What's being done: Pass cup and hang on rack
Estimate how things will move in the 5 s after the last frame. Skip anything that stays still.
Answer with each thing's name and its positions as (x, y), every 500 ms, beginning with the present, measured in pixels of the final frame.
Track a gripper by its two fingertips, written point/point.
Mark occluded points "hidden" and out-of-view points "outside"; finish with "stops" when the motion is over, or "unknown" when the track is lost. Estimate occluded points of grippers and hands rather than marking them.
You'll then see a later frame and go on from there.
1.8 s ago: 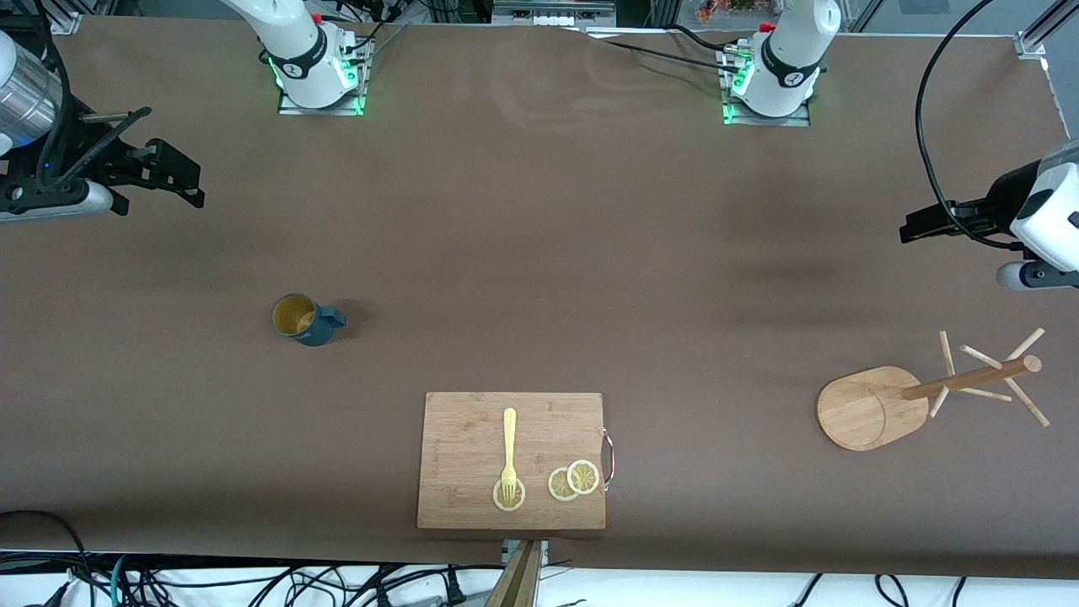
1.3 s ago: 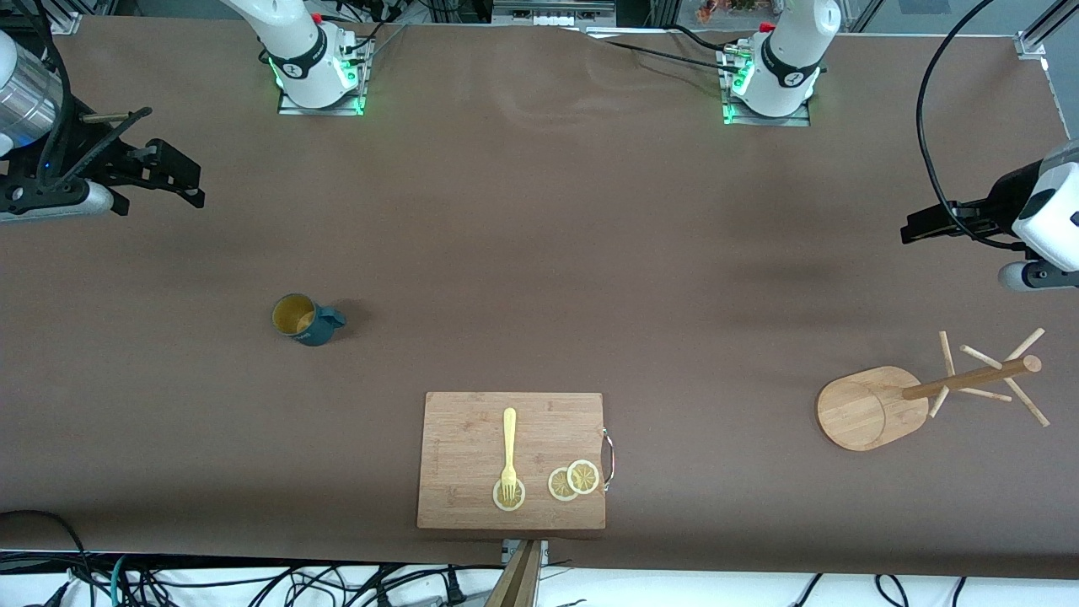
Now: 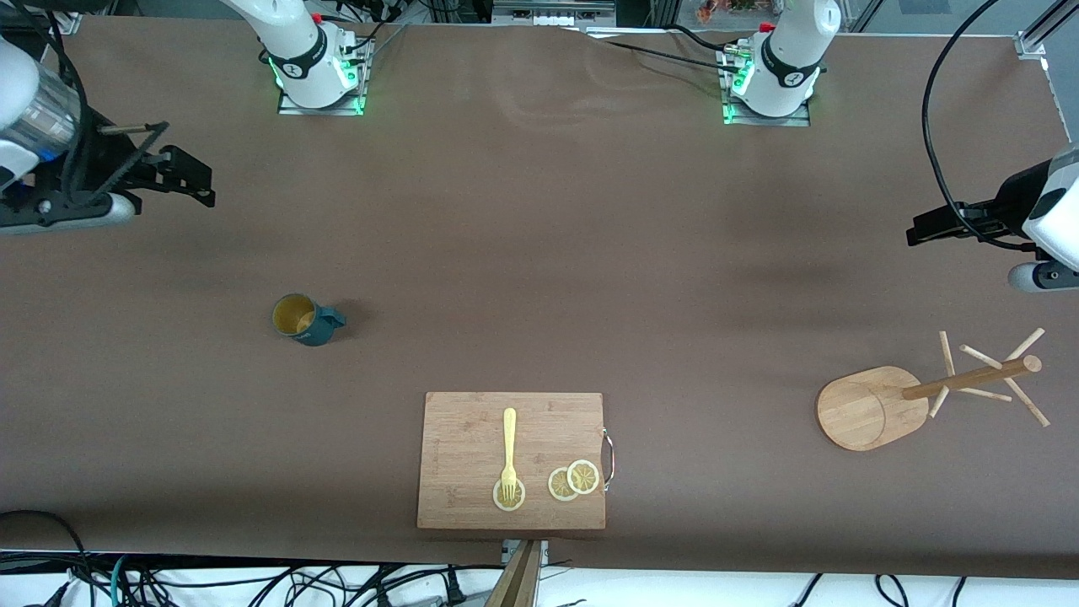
teal mug with yellow inside: (307, 320) (307, 320) (307, 320) (307, 322) (309, 325) (311, 325) (313, 326) (317, 328) (344, 323) (448, 297) (530, 277)
robot's right gripper: (142, 209)/(209, 202) (211, 271)/(267, 266) (250, 289)/(299, 284) (239, 303)/(285, 296) (252, 311)/(284, 306) (240, 321)/(281, 315) (251, 332)/(290, 327) (276, 331)/(281, 331) (306, 323)/(309, 323) (413, 294)/(415, 294) (551, 267)/(553, 267)

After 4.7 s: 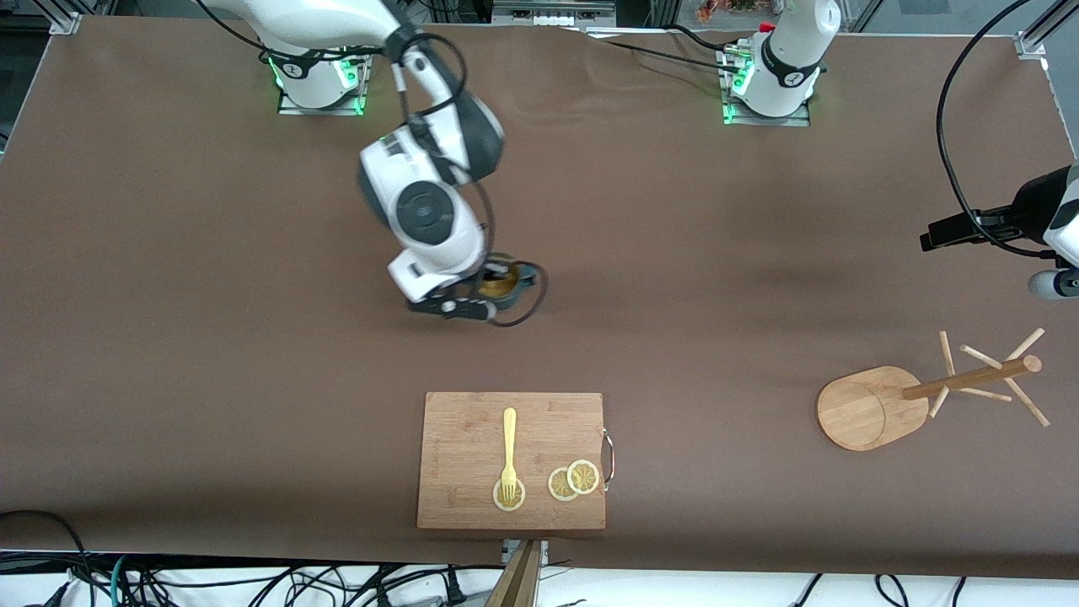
teal mug with yellow inside: (502, 283) (551, 272) (600, 261) (619, 257) (609, 258) stops
robot's left gripper: (924, 242)/(986, 236) (929, 243)/(990, 236) (928, 243)/(990, 236) (900, 235)/(960, 246) (848, 213)/(888, 254) (816, 212)/(835, 262) (774, 221)/(782, 270) (729, 224)/(735, 269) (688, 227)/(694, 270) (649, 230)/(658, 270) (640, 236)/(649, 277)
robot's right gripper: (472, 277)/(474, 277) (586, 254)/(588, 254) (599, 242)/(601, 242) (590, 248)/(604, 249) (540, 260)/(571, 268) (477, 275)/(527, 287) (349, 283)/(404, 292) (319, 250)/(375, 260) (319, 249)/(375, 259) (312, 246)/(370, 253) (300, 231)/(363, 236)

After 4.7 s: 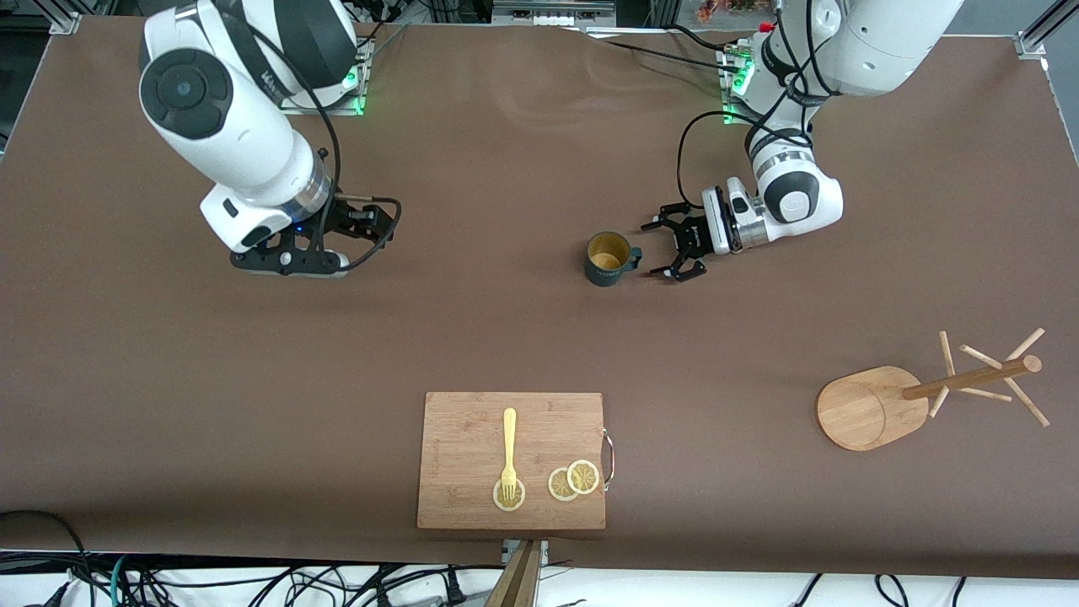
teal mug with yellow inside: (609, 258) (609, 258) (609, 258) (606, 257) (612, 261) (634, 268) (686, 264) (760, 256) (835, 248) (890, 264) (918, 282)
robot's left gripper: (642, 231)/(650, 272) (633, 239)/(643, 279) (626, 238)/(635, 278) (620, 250)/(623, 265) (622, 254)/(624, 263) (645, 262)/(648, 271) (695, 251)/(698, 261) (770, 223)/(772, 233) (852, 218)/(853, 226) (903, 231)/(900, 235) (938, 261)/(930, 263)
robot's right gripper: (320, 239)/(379, 243) (280, 239)/(343, 242) (195, 219)/(260, 217) (195, 206)/(259, 203) (202, 216)/(265, 213) (184, 211)/(248, 209) (146, 205)/(212, 201) (141, 206)/(209, 201) (132, 204)/(201, 199) (126, 199)/(197, 193) (143, 218)/(212, 211)

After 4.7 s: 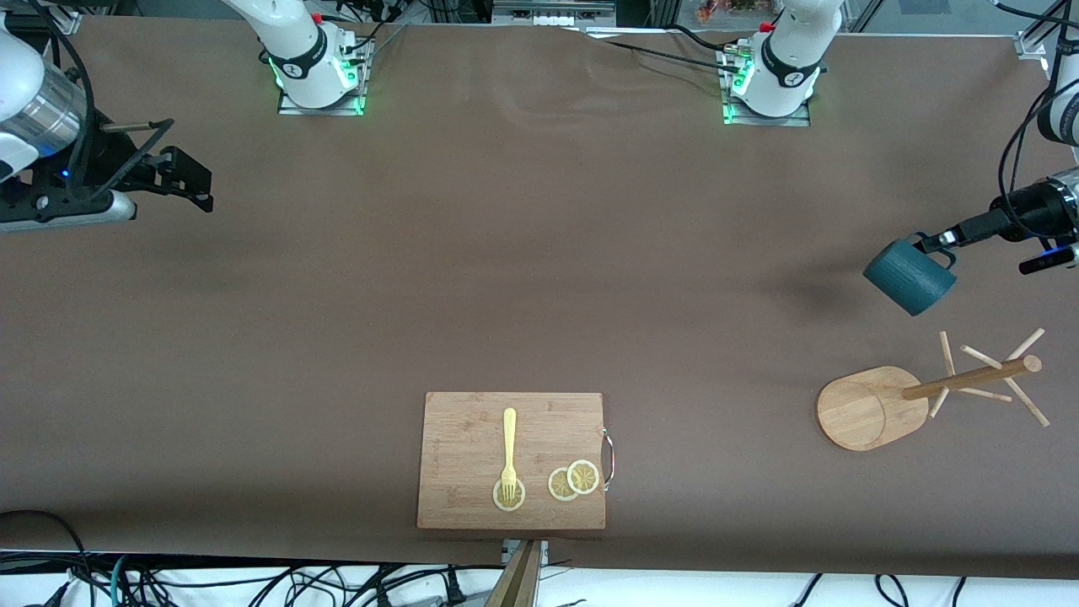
teal mug with yellow inside: (910, 275) (923, 287) (935, 300) (944, 311) (947, 322) (953, 335) (958, 345) (969, 349) (962, 353) stops
robot's left gripper: (919, 246)/(914, 249) (958, 269)/(949, 272) (962, 280)/(951, 283) (947, 275)/(937, 277) (952, 291)/(940, 293) (955, 306)/(943, 308) (959, 315)/(947, 316) (973, 319)/(960, 321) (980, 318)/(959, 320) (1022, 306)/(965, 316) (1014, 267)/(968, 279)

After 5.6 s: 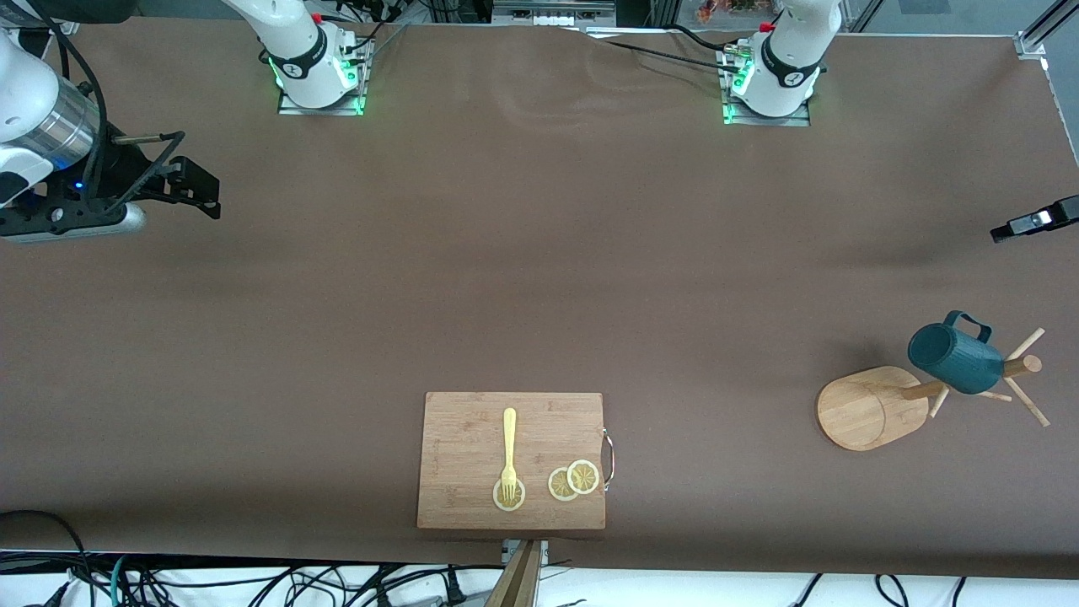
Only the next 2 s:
robot's left gripper: (1007, 230)/(990, 237) (966, 248)/(993, 254) (923, 267)/(977, 277) (921, 239)/(982, 243) (906, 209)/(970, 208)

